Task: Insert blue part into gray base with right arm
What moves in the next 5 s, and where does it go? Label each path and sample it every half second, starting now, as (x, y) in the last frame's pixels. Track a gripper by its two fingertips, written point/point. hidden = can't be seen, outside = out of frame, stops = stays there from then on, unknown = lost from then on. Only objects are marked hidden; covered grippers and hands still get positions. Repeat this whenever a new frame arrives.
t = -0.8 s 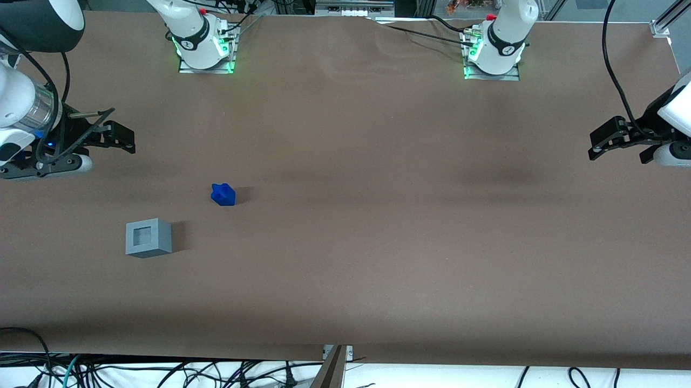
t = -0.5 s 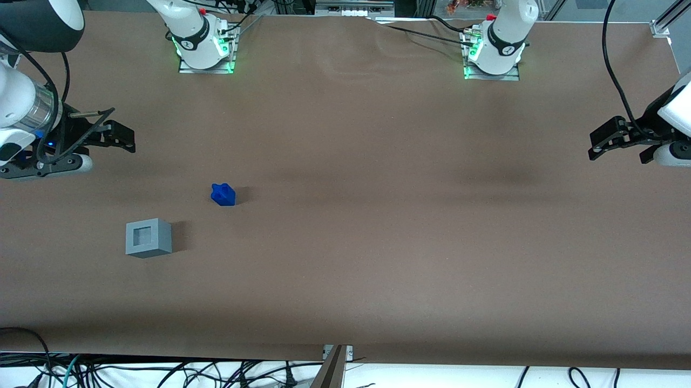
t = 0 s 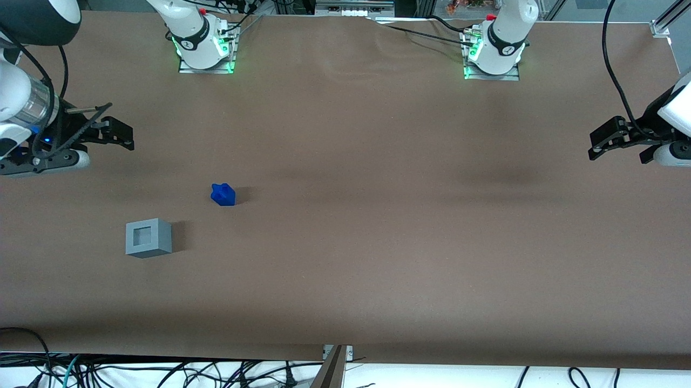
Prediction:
blue part: (223, 195) (223, 195) (223, 195) (223, 195) (223, 195) (223, 195) (223, 195) (223, 195) (223, 195) (223, 197) (190, 207)
gripper: (87, 152)/(130, 146) (64, 143)/(108, 140) (65, 140)/(110, 137) (67, 140)/(111, 137) (97, 157)/(139, 154) (178, 198)/(209, 197) (200, 200)/(227, 201) (208, 193)/(235, 194) (212, 194)/(233, 194) (214, 195)/(229, 195) (168, 201)/(186, 199)

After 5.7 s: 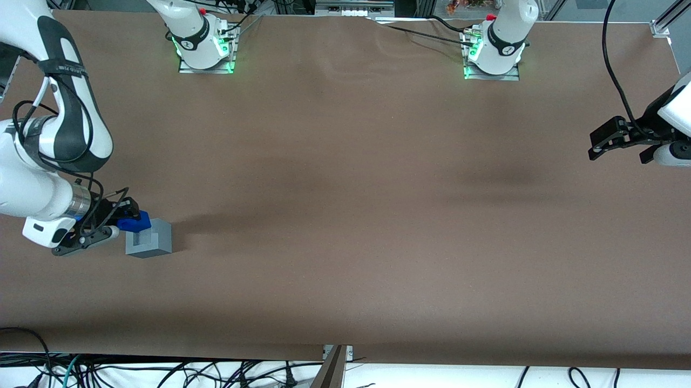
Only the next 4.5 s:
gripper: (121, 224)/(138, 218) (119, 236)/(136, 231) (120, 235)/(136, 231) (122, 235)/(139, 231) (123, 239)/(140, 235) (124, 238)/(141, 236) (125, 237)/(141, 238) (121, 236)/(150, 237) (96, 222)/(131, 222) (52, 132)/(98, 132)

